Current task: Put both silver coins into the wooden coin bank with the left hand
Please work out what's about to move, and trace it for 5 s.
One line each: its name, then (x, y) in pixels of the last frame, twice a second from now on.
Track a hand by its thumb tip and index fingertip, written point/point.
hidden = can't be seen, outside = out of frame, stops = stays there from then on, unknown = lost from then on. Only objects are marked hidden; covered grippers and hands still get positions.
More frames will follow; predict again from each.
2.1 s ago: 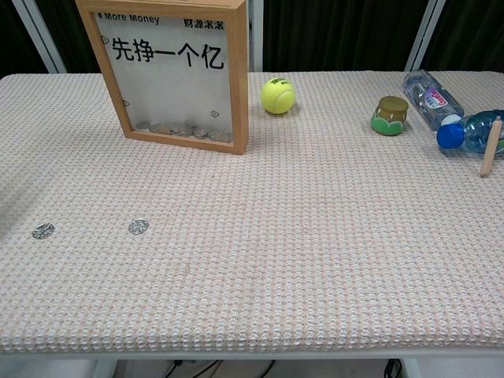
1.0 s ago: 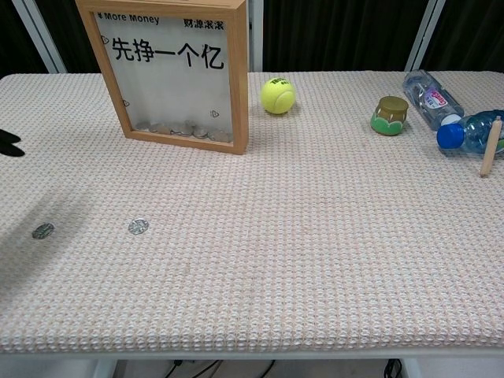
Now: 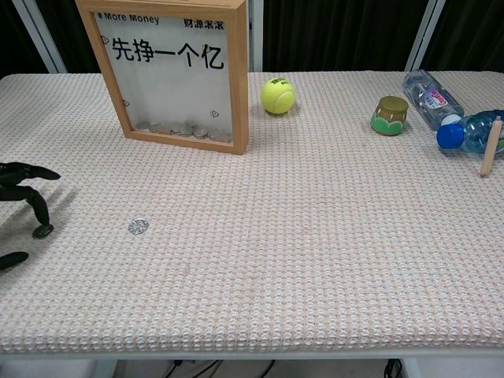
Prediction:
silver coin: (43, 231) (43, 231) (43, 231) (43, 231) (43, 228) (39, 229) (37, 229) (38, 226) (33, 203) (5, 112) hidden
left robot hand: (28, 255)/(46, 224) (28, 250)/(42, 225) (31, 248)/(45, 223) (31, 246)/(49, 224) (36, 243)/(50, 228) (46, 234)/(46, 224) (42, 232)/(39, 222) (42, 227)/(37, 221) (39, 206)/(33, 202) (5, 115)/(0, 109) outside

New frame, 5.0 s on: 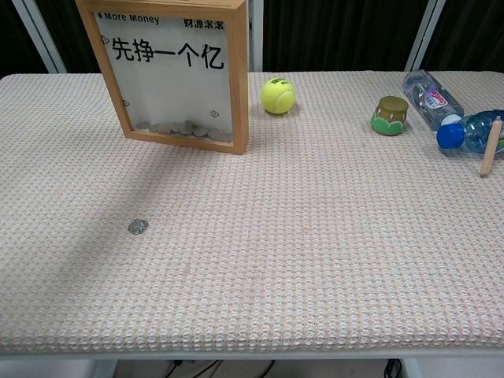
left robot hand: outside outside outside outside outside outside outside outside (76, 255)/(113, 195) (112, 252)/(130, 214) (123, 245)/(136, 220)

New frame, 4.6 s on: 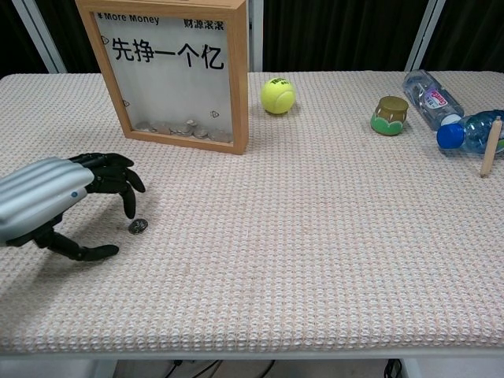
silver coin: (138, 227) (138, 227) (138, 227) (138, 226) (138, 225) (139, 224) (140, 221) (142, 217) (143, 215) (123, 173) (43, 25)
left robot hand: (118, 249)/(131, 218) (125, 244)/(138, 220) (126, 241)/(141, 221) (127, 238)/(144, 222) (130, 234)/(146, 225) (137, 230)/(148, 218) (139, 227)/(146, 211) (141, 220)/(144, 213) (144, 215)/(144, 211) (122, 173)/(122, 169) (38, 24)/(41, 22)

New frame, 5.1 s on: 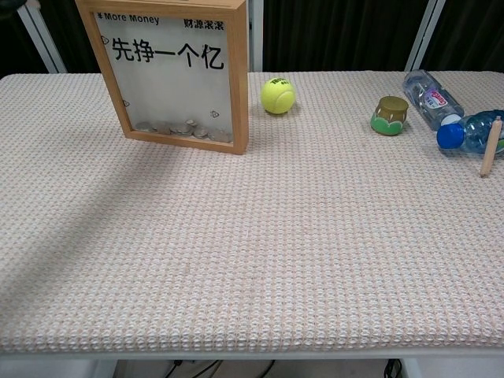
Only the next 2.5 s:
silver coin: (31, 3) hidden hidden hidden hidden (183, 124)
left robot hand: (25, 2)/(28, 0) outside outside outside (140, 0)/(145, 0) (144, 1)/(150, 0)

